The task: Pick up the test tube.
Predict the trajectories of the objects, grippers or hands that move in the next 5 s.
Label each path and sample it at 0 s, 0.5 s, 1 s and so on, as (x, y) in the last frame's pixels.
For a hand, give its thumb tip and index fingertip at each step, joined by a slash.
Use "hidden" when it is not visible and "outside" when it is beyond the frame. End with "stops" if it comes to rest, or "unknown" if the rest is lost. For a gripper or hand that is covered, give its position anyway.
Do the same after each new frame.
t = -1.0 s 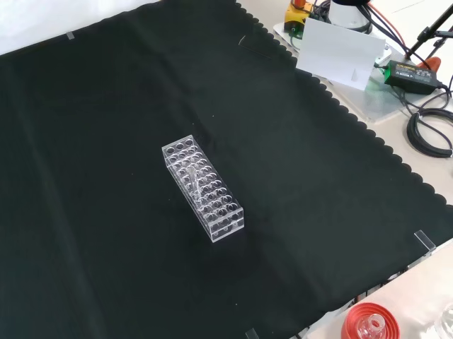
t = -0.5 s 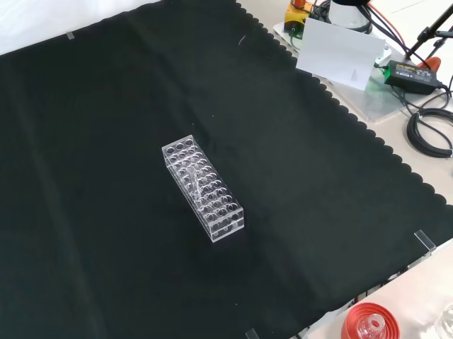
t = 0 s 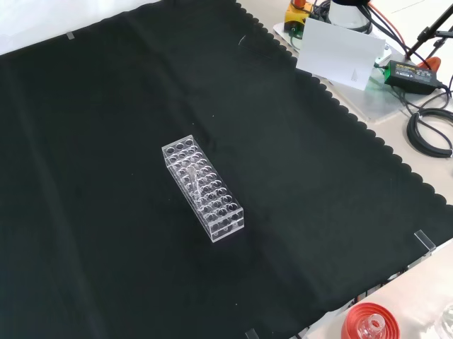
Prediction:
five-fingered robot hand: outside outside (216, 20)/(154, 16) (213, 57)/(153, 64) (218, 90)/(161, 107) (220, 125)/(167, 147) (222, 139)/(173, 164) (217, 152)/(173, 177) (211, 156)/(173, 178) (214, 164)/(180, 184) (212, 167)/(190, 181)

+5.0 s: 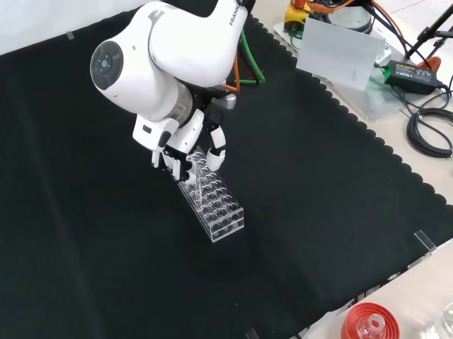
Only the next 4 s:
clear test tube: (198, 188) (197, 187) (196, 187) (197, 184) (197, 180) (197, 176) (196, 170) (194, 163) (192, 155)
five-fingered robot hand: (212, 167)/(190, 181) (206, 170)/(190, 182) (201, 173)/(190, 183) (202, 172)/(191, 181) (204, 169)/(192, 177) (204, 164)/(192, 171) (202, 157)/(190, 164) (200, 147)/(188, 155) (200, 138)/(186, 145)

